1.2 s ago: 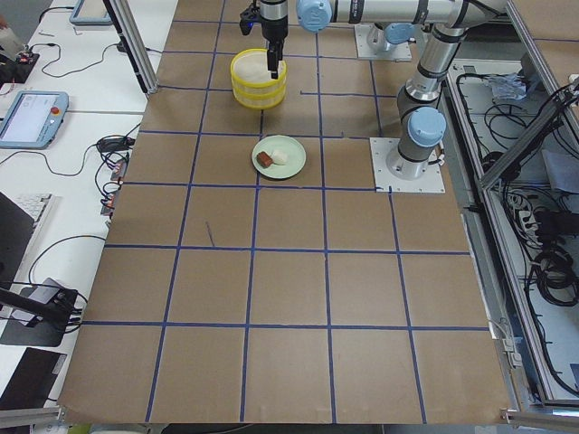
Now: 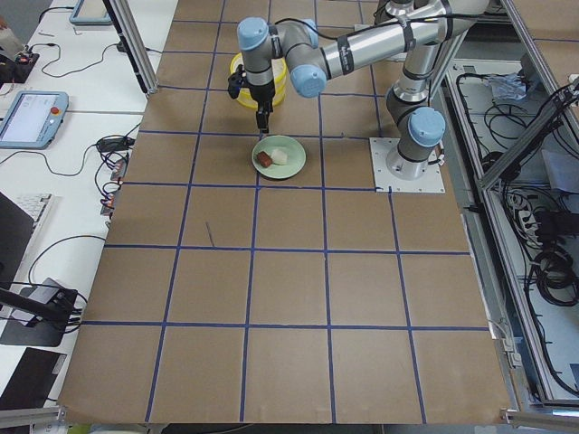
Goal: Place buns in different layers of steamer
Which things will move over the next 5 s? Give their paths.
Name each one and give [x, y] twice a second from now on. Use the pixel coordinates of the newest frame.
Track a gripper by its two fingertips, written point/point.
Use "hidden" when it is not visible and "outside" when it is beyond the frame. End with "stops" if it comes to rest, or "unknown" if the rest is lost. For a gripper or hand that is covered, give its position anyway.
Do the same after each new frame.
white bun: [280, 156] [280, 156] [281, 157] [281, 157] [279, 130] [276, 102] [271, 86] [265, 84] [259, 85] hidden hidden
yellow steamer layer: [259, 71] [259, 71] [259, 71] [259, 71] [259, 67] [260, 61] [261, 45] [262, 22] [262, 12] [262, 16] [262, 27]
right gripper: [264, 134]/[263, 128] [264, 153]/[264, 148] [267, 165]/[267, 158] [276, 159]/[275, 154] [274, 131]/[273, 126] [272, 103]/[271, 98] [267, 86]/[266, 82] [262, 82]/[261, 77] [259, 77]/[258, 72] [258, 95]/[257, 89] [258, 122]/[258, 116]
left gripper: outside outside [262, 37]/[262, 31] [261, 57]/[261, 52] [261, 51]/[261, 47] [261, 44]/[261, 41] [262, 27]/[262, 25] [262, 10]/[262, 7] outside outside outside

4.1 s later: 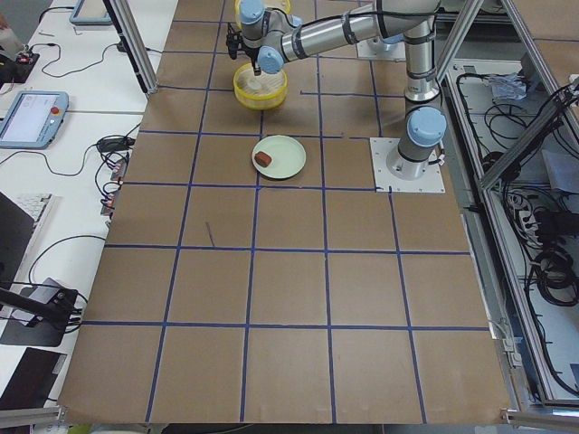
brown bun: [263, 159] [263, 159] [263, 159] [263, 159] [262, 157] [260, 155] [258, 136] [255, 102] [256, 86] [256, 71] [257, 70]
yellow steamer layer: [262, 9] [262, 19] [262, 29] [261, 39] [260, 52] [259, 64] [259, 71] stops
right gripper: [258, 76]/[257, 71] [258, 102]/[258, 97] [258, 129]/[258, 123] [259, 155]/[259, 149] [259, 156]/[259, 150] [259, 156]/[259, 150] [258, 138]/[258, 132] [255, 103]/[255, 98] [256, 88]/[256, 83] [256, 73]/[256, 68] [257, 72]/[257, 67]
left gripper: outside outside outside [264, 22]/[264, 19] [263, 34]/[263, 31] [261, 47]/[261, 43] [260, 53]/[260, 49] [260, 52]/[260, 48] [259, 52]/[259, 47] [259, 51]/[259, 46] outside

